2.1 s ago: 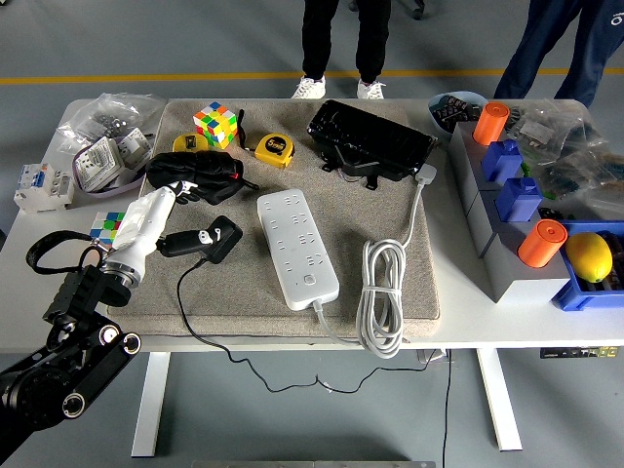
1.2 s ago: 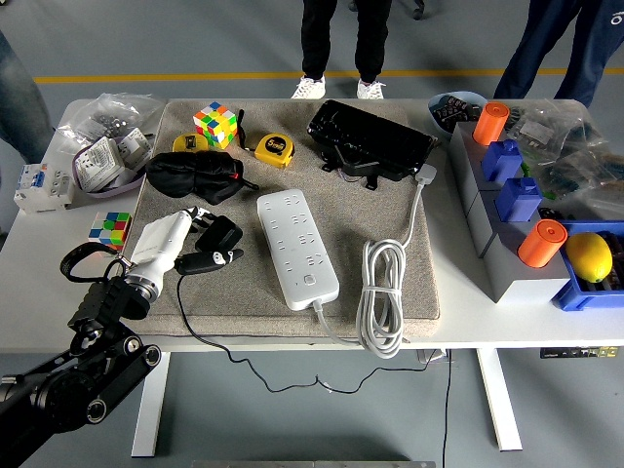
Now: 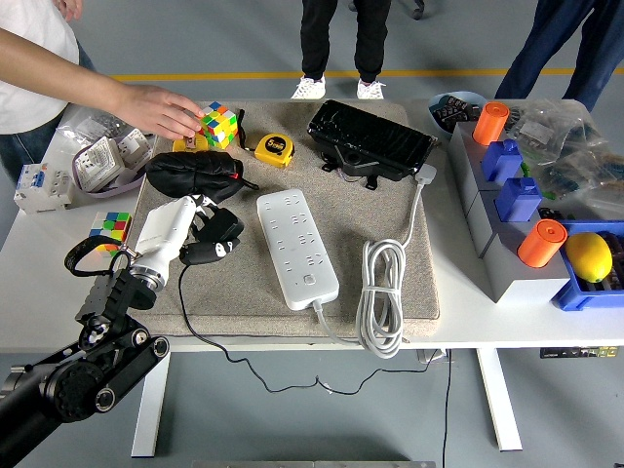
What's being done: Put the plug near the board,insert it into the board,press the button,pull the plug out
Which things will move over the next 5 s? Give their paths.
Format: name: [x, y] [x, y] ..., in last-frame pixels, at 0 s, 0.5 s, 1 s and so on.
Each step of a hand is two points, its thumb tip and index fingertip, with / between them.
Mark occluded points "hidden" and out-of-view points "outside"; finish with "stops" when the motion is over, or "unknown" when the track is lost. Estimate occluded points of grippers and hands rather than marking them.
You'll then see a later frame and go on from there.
black power adapter plug: [220, 231] [250, 221] [271, 230] [275, 234] [268, 238] [264, 240] [264, 240] stops
white and black robot hand: [239, 241]/[217, 211] [266, 236]/[248, 200] [286, 247]/[274, 208] [288, 252]/[281, 211] [282, 256]/[274, 214] [278, 257]/[271, 216] [276, 257]/[270, 216] [276, 258]/[270, 217] stops
human hand: [194, 108]/[205, 115] [202, 110]/[216, 115] [222, 113]/[239, 133] [253, 137]/[272, 167] [268, 164]/[290, 191] stops

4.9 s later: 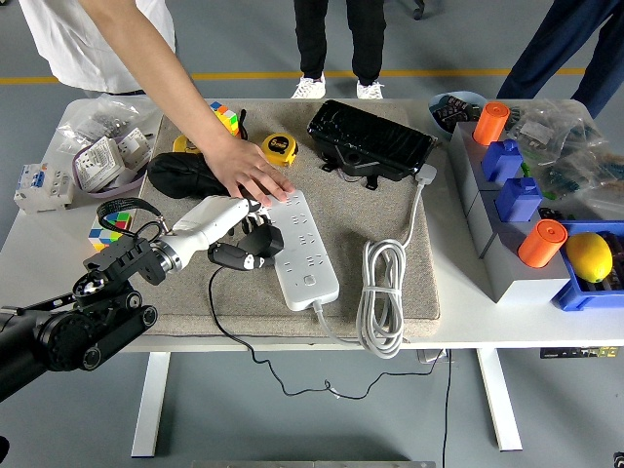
white and black robot hand: [273, 261]/[268, 219] [273, 262]/[271, 218] [280, 260]/[276, 216] [288, 241]/[280, 191] [276, 239]/[261, 201] [274, 248]/[258, 219] [280, 256]/[264, 220] [288, 258]/[275, 221] [303, 258]/[294, 225] [304, 256]/[294, 225] [303, 251]/[293, 221]

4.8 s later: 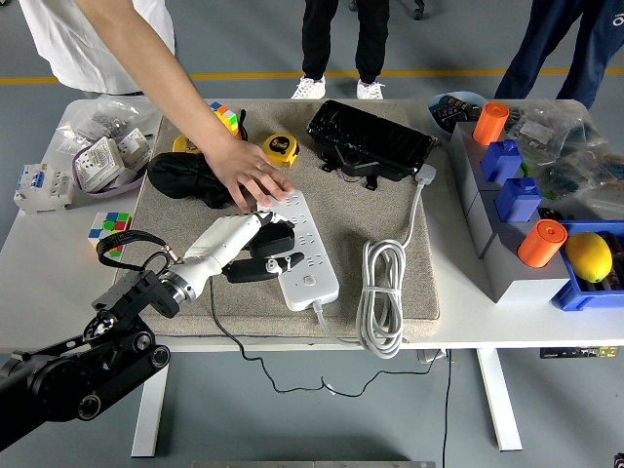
white and black robot hand: [303, 255]/[293, 225] [302, 244]/[293, 215] [308, 230]/[302, 202] [325, 288]/[324, 252] [309, 329]/[326, 275] [300, 334]/[319, 279] [292, 332]/[312, 277] [291, 333]/[310, 276] [291, 335]/[311, 278] [292, 336]/[313, 279] [296, 320]/[314, 267]

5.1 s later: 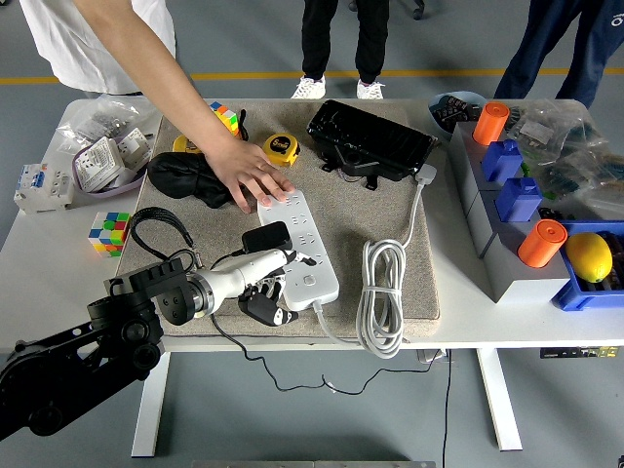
white and black robot hand: [297, 315]/[315, 263] [319, 247]/[321, 209] [309, 216]/[301, 182] [297, 204]/[287, 169] [296, 204]/[287, 167] [315, 252]/[309, 205] [306, 322]/[321, 274] [301, 328]/[317, 281] [301, 325]/[317, 277] [298, 328]/[315, 279] [297, 331]/[314, 281]

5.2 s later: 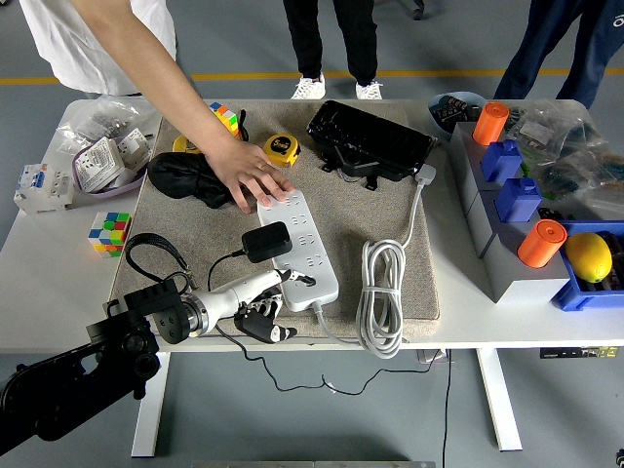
black power adapter plug: [266, 242] [266, 242] [266, 242] [266, 242] [266, 242] [266, 242] [267, 240] [268, 234] [259, 218] [214, 215] [207, 233]
white and black robot hand: [296, 331]/[314, 282] [316, 271]/[326, 216] [321, 237]/[313, 188] [317, 247]/[304, 189] [302, 251]/[290, 194] [293, 254]/[281, 207] [288, 254]/[276, 214] [287, 248]/[275, 213] [280, 230]/[263, 195] [234, 225]/[215, 191] [227, 242]/[212, 209]
human hand: [271, 168]/[293, 190] [271, 168]/[293, 190] [271, 168]/[293, 190] [271, 168]/[293, 190] [271, 167]/[294, 190] [273, 166]/[294, 192] [274, 165]/[294, 192] [274, 165]/[294, 192] [274, 164]/[294, 192] [243, 138]/[260, 165] [149, 65]/[160, 87]

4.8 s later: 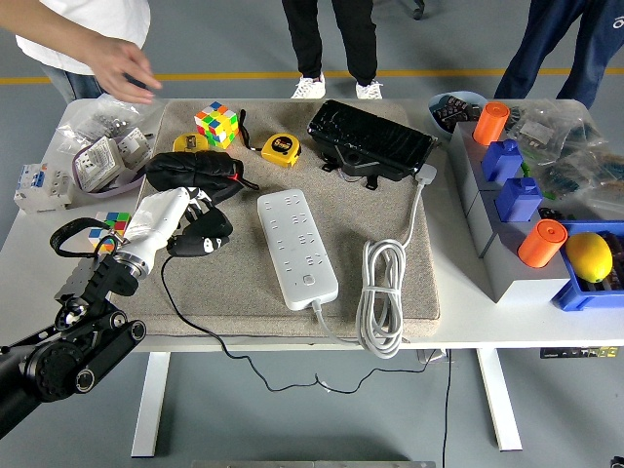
white and black robot hand: [228, 240]/[212, 207] [224, 246]/[212, 214] [234, 212]/[202, 170] [178, 170]/[153, 135] [154, 147]/[128, 124] [157, 150]/[133, 128] [162, 160]/[141, 140] [162, 158]/[143, 137] [162, 157]/[144, 136] [166, 159]/[147, 137] [167, 159]/[148, 137]
human hand: [149, 65]/[160, 87] outside [57, 12]/[45, 25] outside outside outside outside outside outside outside outside

